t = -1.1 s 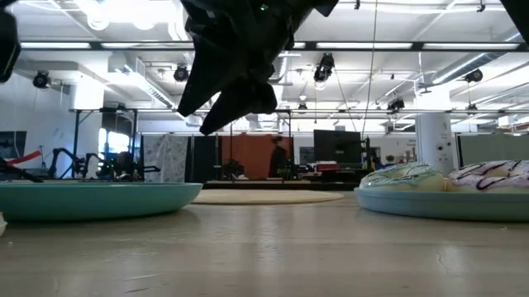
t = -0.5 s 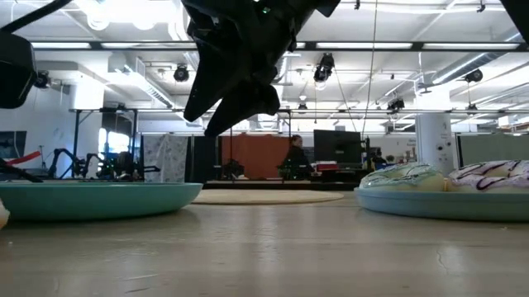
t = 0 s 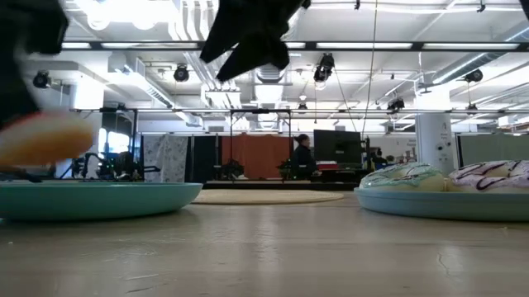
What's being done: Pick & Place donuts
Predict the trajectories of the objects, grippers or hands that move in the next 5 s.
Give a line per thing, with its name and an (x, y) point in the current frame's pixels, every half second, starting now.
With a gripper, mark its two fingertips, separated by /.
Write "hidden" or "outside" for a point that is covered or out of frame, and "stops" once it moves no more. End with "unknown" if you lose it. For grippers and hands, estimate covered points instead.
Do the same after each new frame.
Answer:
red-iced donut: (43, 139) (172, 164) (169, 176) hidden hidden hidden hidden hidden hidden hidden hidden
robot's left gripper: (47, 143)/(47, 143) (172, 161)/(172, 161) (154, 176)/(164, 172) (147, 87)/(152, 67) (119, 66)/(121, 42) (157, 5)/outside (137, 36)/(123, 14) (124, 62)/(112, 39) (121, 57)/(109, 34) (118, 57)/(101, 45) (129, 75)/(116, 64)
robot's right gripper: (204, 63)/(218, 79) (251, 76)/(262, 87) (276, 84)/(285, 95) (322, 59)/(330, 74) (426, 61)/(433, 81) (420, 26)/(417, 50) (430, 56)/(427, 80) (439, 89)/(436, 105) stops

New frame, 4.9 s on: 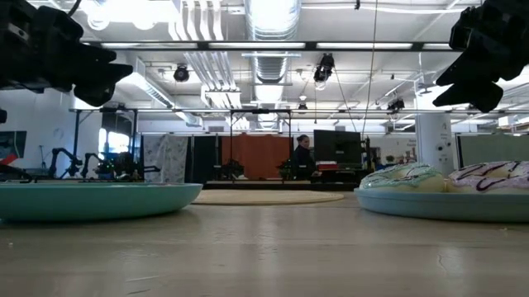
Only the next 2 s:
robot's right gripper: (439, 88)/(436, 105) (439, 88)/(436, 105) (422, 58)/(415, 74) (437, 64)/(418, 78) (436, 74)/(417, 87)

